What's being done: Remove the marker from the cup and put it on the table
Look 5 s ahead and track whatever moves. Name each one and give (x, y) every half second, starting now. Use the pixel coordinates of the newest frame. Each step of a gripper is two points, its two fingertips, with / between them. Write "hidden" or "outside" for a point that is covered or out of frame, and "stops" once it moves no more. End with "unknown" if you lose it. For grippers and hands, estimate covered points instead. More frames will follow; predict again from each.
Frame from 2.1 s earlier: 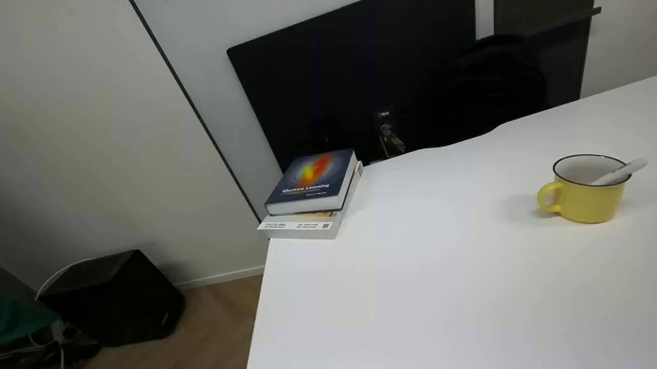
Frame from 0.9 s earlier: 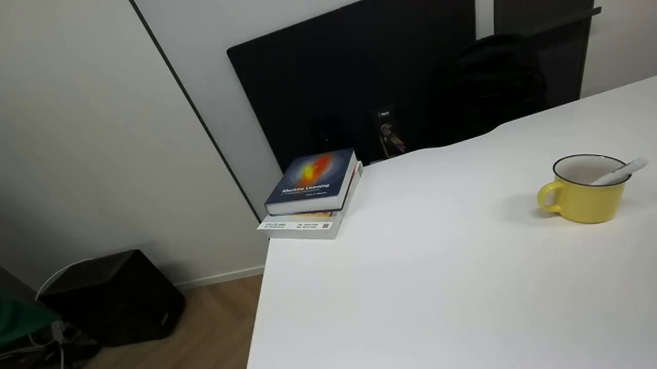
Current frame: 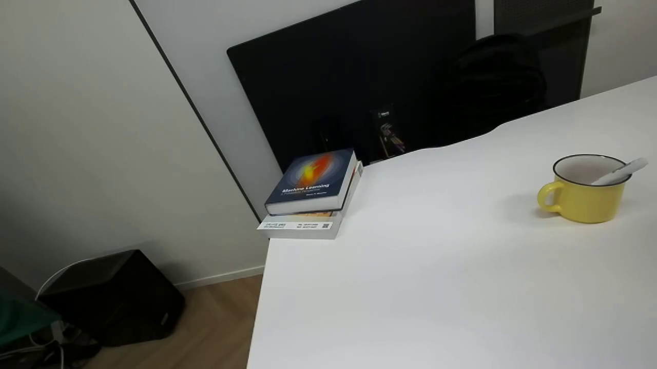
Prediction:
gripper: outside outside outside outside outside outside outside/(619, 139) (643, 128)/(603, 148) (642, 129)/(602, 150) (627, 123)/(596, 146) (616, 136)/(598, 158)

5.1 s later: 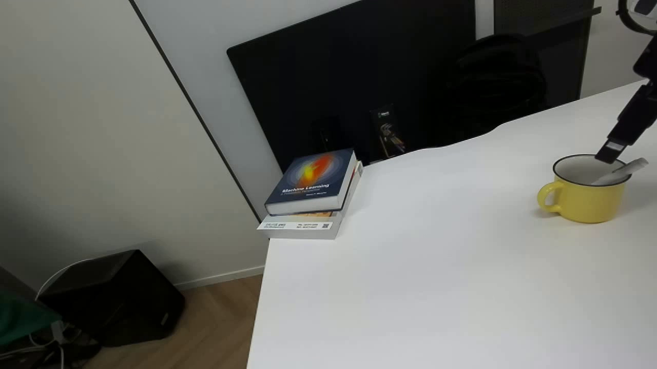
white marker with blue cap: (607, 179) (607, 179) (607, 179) (606, 180) (604, 181) (602, 182) (597, 177) (589, 159) (583, 141) (580, 130) (574, 132)
yellow cup: (585, 189) (585, 189) (585, 189) (585, 189) (583, 189) (581, 190) (579, 189) (572, 185) (567, 182) stops
gripper: (621, 138)/(604, 160) (629, 152)/(610, 175) (630, 154)/(610, 177) (635, 155)/(615, 179) (633, 163)/(617, 183) (626, 171)/(620, 178) (624, 170)/(620, 175) (619, 145)/(614, 150) (602, 124)/(596, 128) (607, 103)/(600, 105) (603, 111)/(596, 112)

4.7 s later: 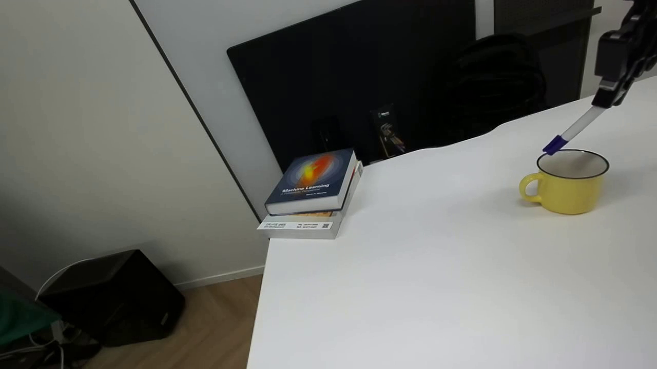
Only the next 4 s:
white marker with blue cap: (579, 124) (573, 143) (588, 183) (624, 225) (656, 247) (656, 242) (656, 251) (656, 255) (656, 258)
gripper: (608, 104)/(601, 106) (605, 122)/(598, 122) (618, 166)/(612, 164) outside outside outside outside outside outside

